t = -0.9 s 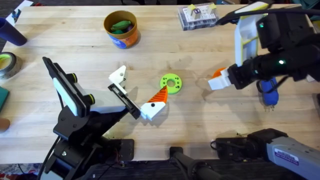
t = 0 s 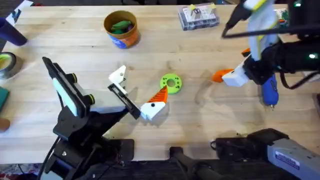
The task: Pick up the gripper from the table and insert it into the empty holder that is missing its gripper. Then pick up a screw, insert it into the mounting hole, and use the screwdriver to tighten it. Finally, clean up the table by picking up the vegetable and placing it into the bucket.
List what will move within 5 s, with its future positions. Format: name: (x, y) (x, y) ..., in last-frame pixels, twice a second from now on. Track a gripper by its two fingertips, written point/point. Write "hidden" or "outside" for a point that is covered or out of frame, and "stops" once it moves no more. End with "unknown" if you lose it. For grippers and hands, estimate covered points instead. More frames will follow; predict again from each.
orange gripper finger: (222, 75) (222, 75) (222, 75) (216, 67) (181, 57) (151, 64) (139, 68) (135, 70) (133, 72) (130, 71) (128, 70)
robot's right gripper: (225, 73)/(243, 56) (219, 85)/(229, 68) (223, 80)/(227, 73) (219, 69)/(219, 69) (184, 53)/(184, 53) (157, 64)/(157, 64) (145, 67)/(145, 67) (144, 70)/(144, 70) (139, 73)/(139, 73) (135, 72)/(135, 72) (130, 69)/(130, 69)

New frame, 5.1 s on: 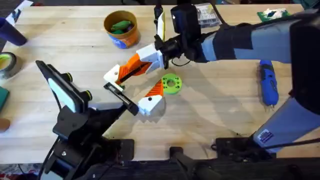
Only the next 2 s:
robot's left gripper: (140, 66)/(162, 81) (138, 66)/(160, 79) (145, 68)/(166, 86) stops

